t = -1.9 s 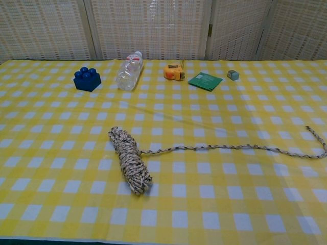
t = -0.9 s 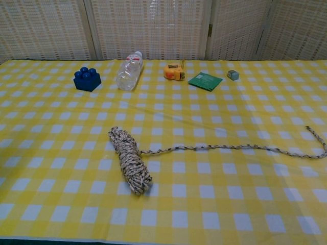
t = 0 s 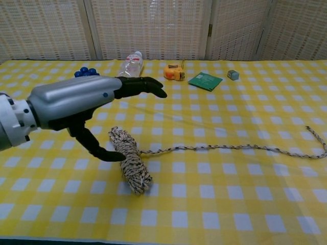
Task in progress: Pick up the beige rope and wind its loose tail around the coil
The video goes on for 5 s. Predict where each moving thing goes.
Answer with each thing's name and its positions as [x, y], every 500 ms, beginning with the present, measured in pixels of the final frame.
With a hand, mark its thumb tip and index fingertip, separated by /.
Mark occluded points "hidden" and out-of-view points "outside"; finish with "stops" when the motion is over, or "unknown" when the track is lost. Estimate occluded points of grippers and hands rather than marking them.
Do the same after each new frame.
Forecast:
beige coiled rope: [139, 158] [139, 158] [137, 159] [120, 146] [120, 146] [120, 145] [121, 138] [123, 128] [125, 120] [124, 125] [123, 127]
left robot hand: [125, 158]/[166, 96] [163, 173]/[194, 119] [154, 178]/[181, 127] [107, 161]/[132, 115] [91, 157]/[110, 120] [99, 158]/[110, 135] [106, 147]/[111, 129] [111, 136]/[114, 120] [114, 129]/[116, 112] [112, 134]/[115, 117] [111, 136]/[114, 120]
right robot hand: outside outside outside outside outside outside outside outside outside [298, 145]/[289, 139] [291, 158]/[285, 152]

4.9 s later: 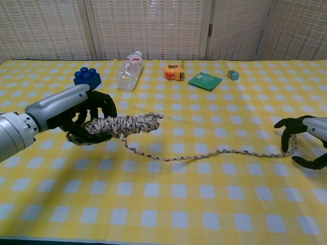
beige coiled rope: [123, 127] [122, 127] [119, 125] [124, 110] [151, 98] [177, 109] [177, 109] [159, 88] [140, 59] [128, 29] [152, 29]
left robot hand: [111, 136]/[114, 120] [110, 136]/[112, 119] [108, 134]/[110, 118] [113, 119]/[115, 102] [141, 107]/[144, 88] [170, 118]/[174, 99] [174, 118]/[174, 102] [159, 96]/[154, 83] [138, 63]/[130, 54] [127, 22]/[119, 19] [152, 27]/[143, 17]
right robot hand: [292, 158]/[285, 152] [288, 158]/[286, 155] [285, 157]/[284, 154] [279, 144]/[278, 141] [247, 99]/[245, 95] [203, 51]/[203, 48] [200, 14]/[199, 13] [206, 12]/[206, 11] [214, 50]/[216, 47] [227, 87]/[228, 84] [210, 66]/[211, 63]

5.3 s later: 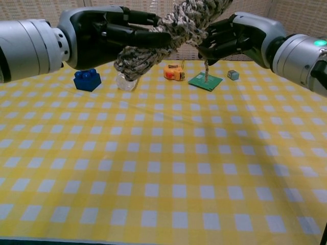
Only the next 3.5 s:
beige coiled rope: [173, 34] [181, 66] [160, 90] [151, 79] [141, 49] [138, 35] [129, 36] [121, 37]
left robot hand: [170, 39]/[163, 23] [173, 79]/[174, 56] [152, 100]/[156, 82] [150, 87]/[146, 71] [138, 53]/[129, 41] [134, 34]/[125, 25] [126, 35]/[117, 25] [117, 36]/[109, 24]
right robot hand: [199, 48]/[200, 45] [197, 47]/[198, 43] [189, 50]/[191, 46] [181, 57]/[182, 54] [188, 78]/[189, 75] [191, 78]/[189, 58] [238, 75]/[229, 25] [302, 78]/[291, 21]

